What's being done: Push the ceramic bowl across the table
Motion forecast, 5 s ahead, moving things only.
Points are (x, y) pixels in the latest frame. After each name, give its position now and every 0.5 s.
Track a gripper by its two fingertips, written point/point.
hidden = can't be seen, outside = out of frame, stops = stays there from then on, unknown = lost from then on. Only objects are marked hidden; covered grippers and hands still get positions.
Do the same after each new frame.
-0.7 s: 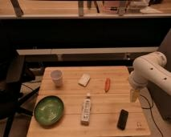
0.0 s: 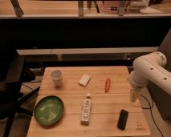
robot's right gripper: (132, 99)/(127, 80) (132, 99)/(127, 80) (132, 99)/(127, 80) (129, 100)/(124, 80) (126, 101)/(120, 81) (119, 103)/(112, 83) (110, 105)/(102, 86) (101, 108)/(92, 89) (96, 110)/(86, 93) (92, 113)/(81, 96) (91, 115)/(80, 98)

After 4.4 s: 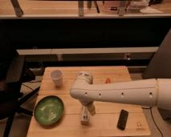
robot's right gripper: (93, 112)/(82, 95) (91, 115)/(80, 98) (91, 115)/(80, 99) (90, 115)/(79, 100) (88, 112)/(81, 103) (87, 112)/(81, 104) (87, 113)/(80, 103) (84, 109)/(82, 107) (86, 112)/(80, 105) stops

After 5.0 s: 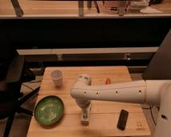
robot's right gripper: (85, 111)/(80, 105) (85, 112)/(79, 104) (84, 111)/(79, 105) (84, 111)/(78, 105) (83, 110)/(79, 106) (82, 109)/(79, 107) (81, 109)/(79, 107) (81, 109)/(79, 107) stops

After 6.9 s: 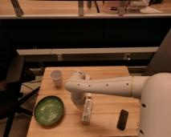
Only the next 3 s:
green ceramic bowl: (49, 111) (49, 111) (49, 111) (49, 111) (44, 111) (40, 111) (39, 111)
robot's right gripper: (80, 109)/(78, 108) (80, 108)/(78, 108) (77, 108)/(76, 108) (72, 109)/(70, 108) (64, 110)/(62, 110) (60, 110)/(58, 110) (57, 110)/(55, 110)

